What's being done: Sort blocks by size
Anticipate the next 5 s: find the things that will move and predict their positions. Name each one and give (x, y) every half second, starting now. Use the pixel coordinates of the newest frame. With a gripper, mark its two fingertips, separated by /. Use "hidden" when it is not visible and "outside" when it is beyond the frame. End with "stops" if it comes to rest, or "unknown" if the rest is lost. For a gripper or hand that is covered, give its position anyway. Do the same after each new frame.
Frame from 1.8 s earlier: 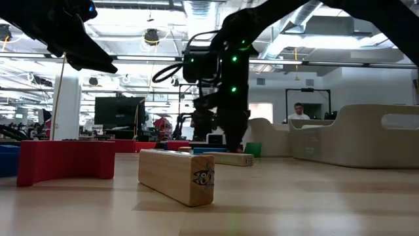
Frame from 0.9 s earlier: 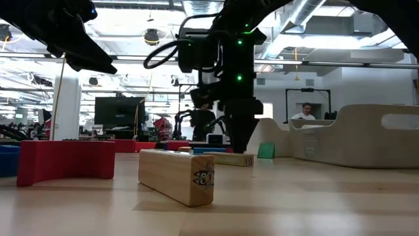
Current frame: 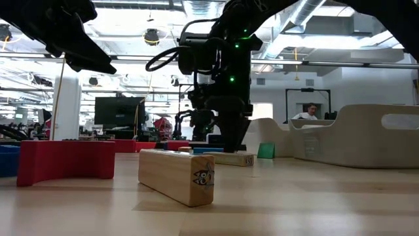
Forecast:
small red block: (232, 150) (231, 150) (238, 139) (247, 89) (264, 106) hidden hidden hidden hidden hidden hidden
small green block: (266, 151) (266, 151) (266, 151) (266, 151) (266, 151) (266, 151) (266, 151) (266, 151) (263, 148) (249, 132) (238, 119)
robot's left gripper: (115, 71)/(111, 63) (115, 71)/(111, 63) (115, 71)/(111, 63) (112, 75)/(107, 66) (107, 80)/(102, 71) stops
robot's right gripper: (229, 155)/(234, 152) (225, 156)/(230, 153) (235, 140)/(237, 139) (240, 91)/(245, 89) (260, 108)/(266, 104) (257, 102)/(254, 97) (263, 133)/(245, 124) (277, 149)/(255, 142) (281, 151)/(259, 147) (271, 151)/(258, 148) (245, 108)/(237, 102)

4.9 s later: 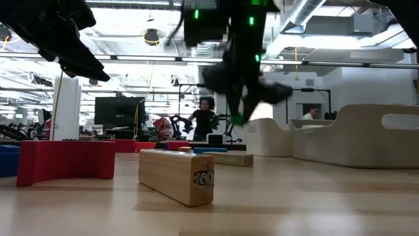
flat wooden block with printed end: (228, 159) (228, 159) (228, 159) (228, 159) (228, 159) (231, 159) (232, 159) (234, 132) (250, 83) (306, 87) (336, 105)
robot's left gripper: (109, 79)/(103, 70) (108, 79)/(103, 71) (108, 80)/(103, 71) (108, 79)/(104, 69) (106, 82)/(102, 72) (106, 82)/(102, 71) (106, 82)/(102, 71) (106, 82)/(102, 72) (108, 81)/(105, 72) (117, 71)/(115, 63) (125, 58)/(124, 48)
robot's right gripper: (246, 121)/(236, 116) (268, 99)/(269, 93) (266, 101)/(267, 95) (209, 80)/(213, 80) (207, 126)/(218, 123) (213, 148)/(226, 146) (217, 155)/(229, 153) (224, 156)/(230, 154) (241, 58)/(246, 58) (296, 89)/(300, 87) (322, 101)/(328, 98)

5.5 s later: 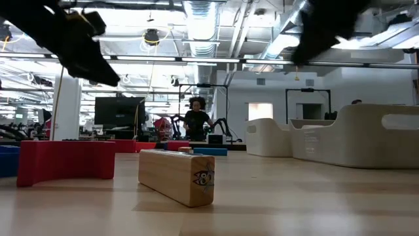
large red block: (122, 146) (122, 146) (122, 146) (122, 146) (127, 129) (130, 97) (141, 65) (149, 56) (161, 55) (190, 57) (262, 84)
robot's left gripper: (117, 85)/(120, 82) (118, 113)/(123, 113) (128, 122)/(133, 124) (122, 147)/(122, 151) (121, 144)/(121, 146) (140, 101)/(136, 95) (150, 74)/(142, 63) (160, 68)/(152, 55) (181, 64)/(173, 47) (192, 67)/(181, 48) (169, 68)/(158, 53)
robot's right gripper: (287, 65)/(297, 68) (209, 69)/(221, 72) (193, 93)/(202, 95) (194, 93)/(202, 95) (200, 101)/(208, 102) (196, 69)/(197, 55) (172, 36)/(174, 23) (170, 46)/(171, 26) (164, 56)/(163, 35) (169, 63)/(167, 50) (238, 69)/(236, 63)

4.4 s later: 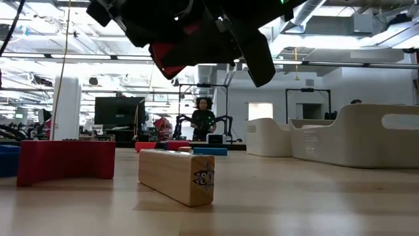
large red block: (175, 51) (248, 78) (320, 105) hidden hidden hidden hidden hidden hidden hidden hidden
wooden block with animal drawing: (177, 176) (177, 176) (177, 176) (177, 176) (177, 176) (177, 176) (186, 174) (233, 158) (302, 133) (343, 119) hidden
robot's left gripper: (192, 63)/(183, 46) (172, 77)/(160, 61) (147, 79)/(137, 70) (154, 59)/(145, 46) (126, 61)/(117, 52) (122, 57)/(115, 46) (121, 60)/(114, 49) (119, 63)/(112, 53) (118, 65)/(111, 55) (118, 65)/(111, 55) (122, 55)/(116, 45)
robot's right gripper: (167, 61)/(165, 48) (212, 62)/(210, 53) (310, 83)/(315, 79) (277, 82)/(287, 81) (190, 81)/(201, 93) (158, 119)/(190, 127) (165, 171)/(193, 161) (233, 131)/(235, 129) (318, 80)/(321, 77) (339, 100)/(347, 88) (229, 72)/(232, 77)

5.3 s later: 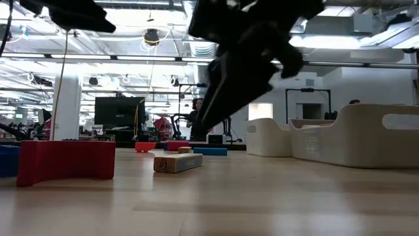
wooden block with blue-grey side: (178, 163) (196, 163) (213, 162) (253, 134) (293, 107) hidden hidden hidden hidden hidden hidden
robot's left gripper: (115, 29)/(107, 18) (108, 51)/(104, 45) (102, 50)/(96, 41) (104, 48)/(99, 40) (109, 57)/(110, 52) (120, 47)/(123, 45) (122, 51)/(125, 53) (125, 46)/(126, 46) (107, 71)/(104, 71) (106, 64)/(103, 64) (106, 64)/(104, 62)
robot's right gripper: (205, 121)/(199, 119) (182, 139)/(167, 134) (194, 171)/(183, 165) (213, 144)/(209, 142) (263, 106)/(262, 102) (311, 112)/(316, 107) (283, 101)/(293, 97) (210, 122)/(218, 120) (204, 134)/(211, 132) (204, 151)/(209, 147) (205, 148)/(207, 147)

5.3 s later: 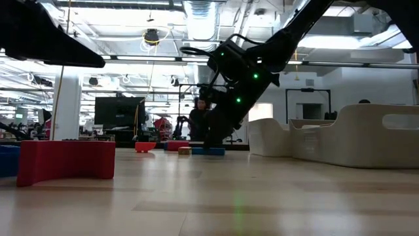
long blue block: (208, 151) (207, 151) (208, 151) (209, 151) (274, 119) (337, 99) (389, 125) hidden hidden hidden hidden
red arch block: (66, 162) (66, 162) (66, 162) (66, 162) (66, 162) (66, 162) (66, 162) (66, 162) (79, 157) (113, 145) (146, 133)
robot's left gripper: (104, 63)/(101, 60) (94, 51)/(90, 47) (94, 48)/(90, 44) (96, 49)/(93, 47) (99, 51)/(97, 50) (102, 45)/(100, 38) (104, 23)/(92, 5) (94, 27)/(78, 7) (90, 33)/(72, 15) (89, 35)/(72, 16) (89, 36)/(73, 17)
robot's right gripper: (205, 148)/(206, 147) (198, 143)/(202, 141) (201, 148)/(208, 145) (209, 153)/(213, 151) (219, 129)/(222, 129) (342, 92)/(343, 90) (349, 101)/(355, 96) (177, 47)/(182, 57) (75, 108)/(87, 109) (94, 163)/(100, 155) (134, 151)/(137, 147)

